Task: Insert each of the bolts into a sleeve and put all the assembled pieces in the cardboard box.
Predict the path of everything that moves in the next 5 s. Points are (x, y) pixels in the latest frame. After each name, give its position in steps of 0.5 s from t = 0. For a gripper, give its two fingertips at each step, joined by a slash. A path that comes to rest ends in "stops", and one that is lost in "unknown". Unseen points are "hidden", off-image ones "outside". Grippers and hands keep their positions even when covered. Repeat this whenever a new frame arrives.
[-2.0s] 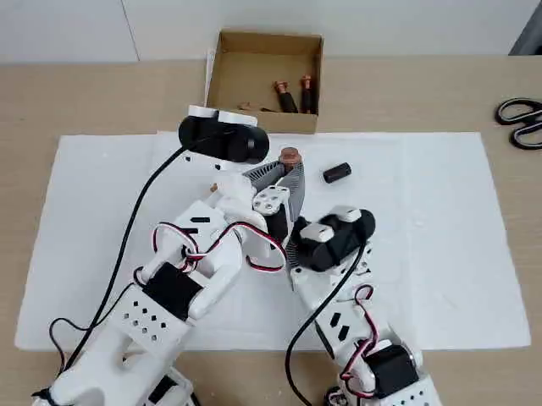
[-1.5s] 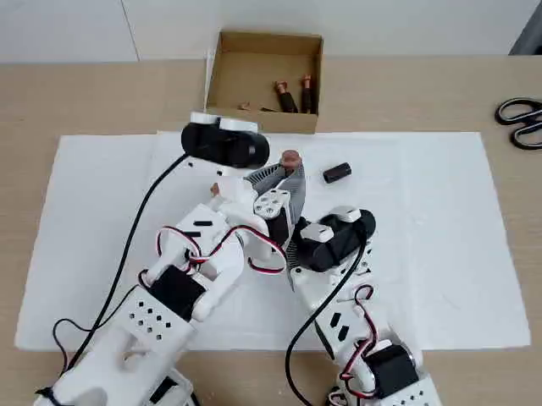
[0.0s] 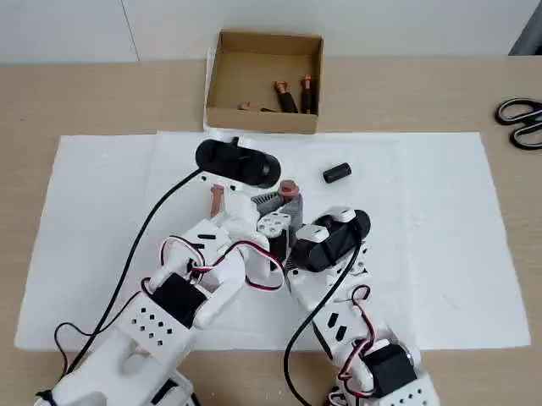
copper bolt: (288, 199) (287, 209) (290, 218) (303, 222) (327, 213) (351, 205) (355, 142) (341, 73) hidden hidden (245, 86)
black sleeve: hidden hidden hidden (303, 228) (326, 220) (349, 212) (353, 148) (341, 77) hidden hidden (244, 87)
left gripper: (282, 194)/(299, 195) (282, 205)/(298, 207) (278, 212)/(298, 222) (261, 209)/(290, 229) (235, 199)/(271, 210) (210, 190)/(253, 191) (200, 186)/(245, 183) (185, 183)/(230, 178) (165, 180)/(209, 172) (165, 180)/(209, 172) (154, 184)/(198, 173)
right gripper: (288, 229)/(305, 222) (286, 229)/(303, 222) (286, 229)/(303, 222) (296, 226)/(313, 220) (318, 217)/(336, 213) (339, 209)/(358, 207) (343, 148)/(362, 144) (309, 73)/(327, 70) (270, 72)/(289, 68) (265, 83)/(289, 77) (289, 78)/(325, 72)

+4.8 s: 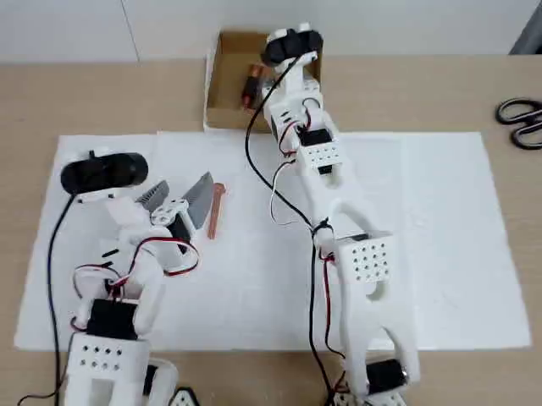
copper bolt: (252, 86) (236, 84) (224, 83) stops
black sleeve: (251, 88) (235, 87) (223, 85) stops
left gripper: (165, 180)/(209, 172) (136, 189)/(182, 175) (105, 199)/(152, 180) (70, 211)/(122, 194) (69, 220)/(123, 206) (67, 230)/(124, 217) (68, 236)/(126, 223) stops
right gripper: (263, 82)/(297, 75) (327, 72)/(366, 66) (386, 71)/(432, 67) (416, 110)/(473, 107) (412, 159)/(464, 158) (409, 208)/(456, 208) (385, 188)/(426, 192) (334, 175)/(376, 184) (321, 171)/(360, 182) (318, 168)/(353, 179) (320, 167)/(350, 178)

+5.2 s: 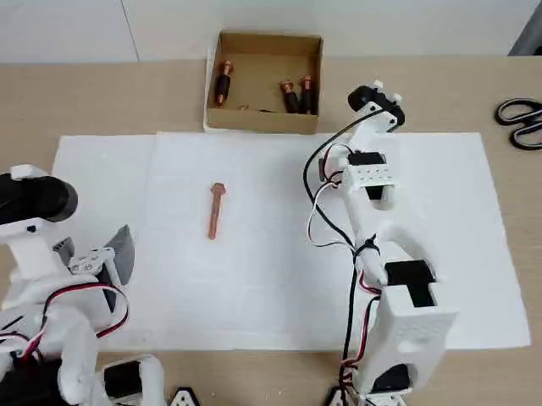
left gripper: (70, 237)/(128, 224) (70, 237)/(128, 224) (70, 237)/(128, 224) (70, 237)/(128, 224) (71, 238)/(129, 226) (71, 238)/(129, 226) (71, 238)/(129, 226) (72, 236)/(129, 224) (76, 228)/(130, 217) (151, 189)/(195, 182) (187, 193)/(225, 193)
right gripper: (322, 167)/(350, 178) (329, 167)/(354, 178) (340, 162)/(368, 173) (329, 174)/(360, 176) (317, 178)/(350, 173) (313, 180)/(343, 175) (313, 181)/(333, 177) (324, 174)/(342, 171) (347, 159)/(366, 157) (351, 162)/(370, 160) (352, 167)/(371, 165)

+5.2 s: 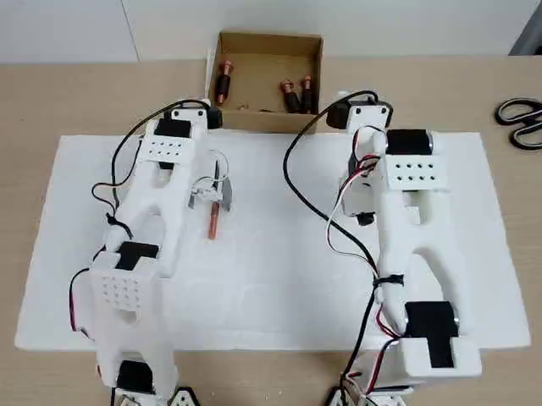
copper bolt: (215, 210) (202, 206) (198, 190) (193, 168) (183, 163) (174, 157) (189, 157) (220, 162) (251, 172) (261, 178) (265, 185)
black sleeve: hidden hidden hidden hidden hidden (346, 193) (334, 199) (316, 208) (291, 220) (283, 226) (282, 228)
left gripper: (191, 206)/(228, 210) (195, 200)/(209, 202) (193, 182)/(205, 184) (188, 157)/(201, 159) (177, 155)/(193, 157) (167, 154)/(184, 155) (181, 155)/(200, 156) (213, 158)/(230, 157) (244, 170)/(261, 169) (254, 175)/(271, 174) (258, 180)/(275, 180)
right gripper: (351, 169)/(370, 167) (351, 170)/(370, 168) (353, 164)/(372, 163) (354, 160)/(373, 158) (346, 175)/(365, 171) (339, 190)/(358, 185) (324, 201)/(343, 196) (304, 209)/(324, 205) (279, 221)/(300, 216) (272, 228)/(290, 222) (271, 230)/(290, 223)

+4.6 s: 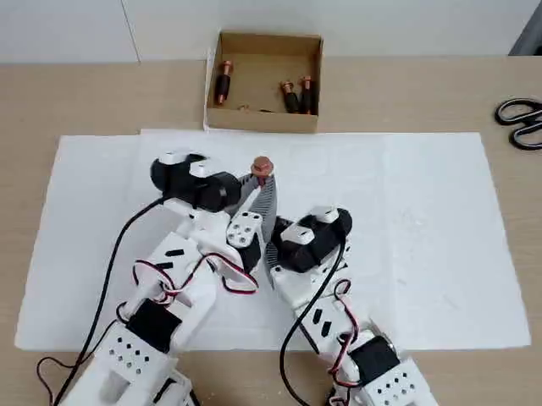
copper bolt: (262, 178) (266, 186) (263, 192) (260, 198) (257, 204) (265, 209) (271, 214) (273, 220) (273, 225) (284, 226) (299, 227)
black sleeve: (282, 227) (282, 228) (281, 229) (279, 230) (278, 230) (279, 231) (279, 230) (277, 229) (274, 230) (285, 231) (300, 232)
left gripper: (255, 175)/(272, 174) (259, 182)/(276, 181) (257, 188)/(274, 187) (255, 195)/(272, 194) (252, 201)/(269, 200) (259, 207)/(275, 206) (265, 213)/(280, 214) (263, 215)/(284, 223) (261, 216)/(285, 234) (210, 212)/(239, 220) (146, 208)/(182, 200)
right gripper: (271, 229)/(290, 222) (271, 230)/(290, 223) (270, 231)/(289, 224) (269, 231)/(287, 224) (268, 232)/(286, 225) (269, 231)/(288, 225) (270, 231)/(288, 224) (269, 231)/(288, 224) (269, 231)/(287, 224) (278, 231)/(297, 224) (291, 231)/(309, 225)

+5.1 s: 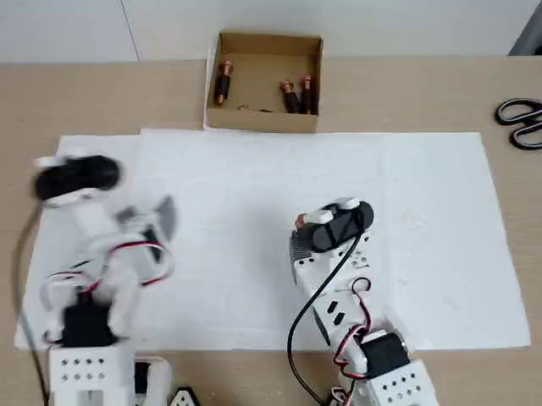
copper bolt: (302, 227) hidden hidden hidden hidden hidden (279, 92) stops
black sleeve: (303, 232) hidden hidden hidden hidden hidden (271, 96) stops
left gripper: (133, 207)/(170, 195) (60, 220)/(95, 197) (71, 238)/(104, 216) (72, 238)/(105, 216) (72, 238)/(105, 216) (72, 238)/(105, 216) (72, 238)/(105, 216) (58, 228)/(98, 209) (62, 238)/(106, 219) (114, 233)/(162, 229) (135, 232)/(181, 227)
right gripper: (293, 231)/(312, 225) (298, 165)/(317, 159) (267, 56)/(285, 51) (267, 76)/(285, 71) (266, 88)/(285, 84) (267, 87)/(293, 81) (281, 68)/(314, 60) (326, 57)/(366, 52) (345, 133)/(383, 126) (357, 194)/(393, 188) (354, 220)/(381, 213)

